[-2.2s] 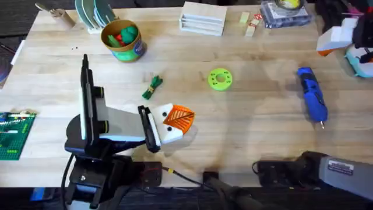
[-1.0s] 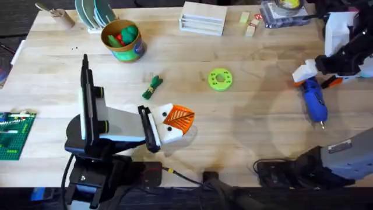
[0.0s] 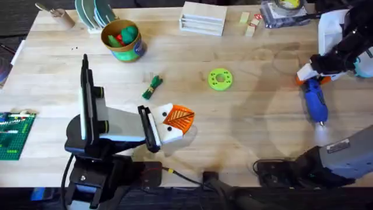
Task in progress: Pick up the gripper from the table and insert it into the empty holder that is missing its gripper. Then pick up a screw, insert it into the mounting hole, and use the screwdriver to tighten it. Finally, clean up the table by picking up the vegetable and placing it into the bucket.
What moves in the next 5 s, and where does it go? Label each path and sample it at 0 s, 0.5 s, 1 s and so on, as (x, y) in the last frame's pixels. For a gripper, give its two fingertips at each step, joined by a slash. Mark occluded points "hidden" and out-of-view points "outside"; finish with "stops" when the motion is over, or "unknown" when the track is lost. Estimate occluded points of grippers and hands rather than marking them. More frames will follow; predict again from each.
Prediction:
blue electric screwdriver: (314, 96) (312, 97) (321, 69) (304, 49) (275, 33) (209, 35) (179, 50) (162, 56) (156, 58) (157, 59) (158, 61)
right gripper: (299, 83)/(321, 83) (300, 82)/(319, 82) (315, 53)/(336, 56) (302, 26)/(322, 29) (277, 4)/(295, 6) (204, 10)/(218, 3) (162, 36)/(174, 17) (143, 49)/(155, 27) (136, 54)/(147, 31) (137, 55)/(148, 33) (138, 56)/(148, 35)

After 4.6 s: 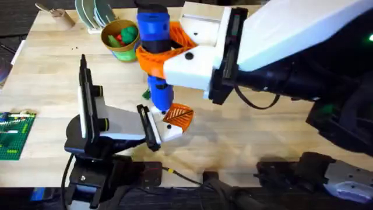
blue electric screwdriver: (157, 59) (159, 61) (157, 57) (157, 56) (154, 59) (161, 40) (214, 7) hidden hidden hidden (254, 50)
left gripper: (193, 110)/(194, 111) (193, 110)/(194, 111) (193, 110)/(194, 111) (193, 110)/(194, 111) (193, 110)/(194, 111) (193, 109)/(194, 111) (193, 109)/(194, 111) (193, 109)/(194, 111) (192, 109)/(194, 112) (189, 102)/(197, 119) (167, 87)/(189, 113)
right gripper: (137, 55)/(148, 33) (138, 57)/(149, 35) (137, 54)/(148, 31) (136, 52)/(147, 29) (134, 55)/(145, 34) (141, 35)/(153, 13) (201, 1)/(211, 0) (241, 47)/(248, 35) (240, 61)/(244, 47) (234, 59)/(249, 34) (225, 43)/(256, 10)

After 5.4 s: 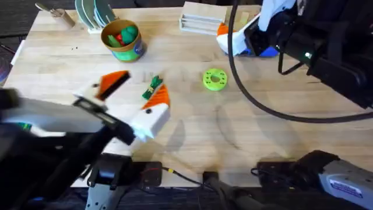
green toy vegetable bundle: (152, 88) (152, 88) (152, 88) (152, 88) (152, 88) (151, 88) (147, 81) (127, 48) (119, 37) (118, 39) (118, 40)
left gripper: (129, 73)/(164, 85) (110, 70)/(143, 77) (116, 74)/(147, 81) (129, 79)/(156, 88) (142, 84)/(166, 95) (145, 86)/(160, 92) (144, 80)/(150, 84) (124, 47)/(130, 50) (115, 36)/(122, 39) (107, 32)/(135, 33) (103, 29)/(134, 33)
right gripper: (220, 25)/(255, 0) (217, 24)/(253, 0) (217, 26)/(252, 1) (217, 30)/(250, 3) (217, 34)/(249, 5) (217, 34)/(249, 5) (217, 34)/(249, 5) (217, 34)/(249, 5) (217, 34)/(249, 5) (214, 38)/(245, 13) (211, 40)/(240, 16)

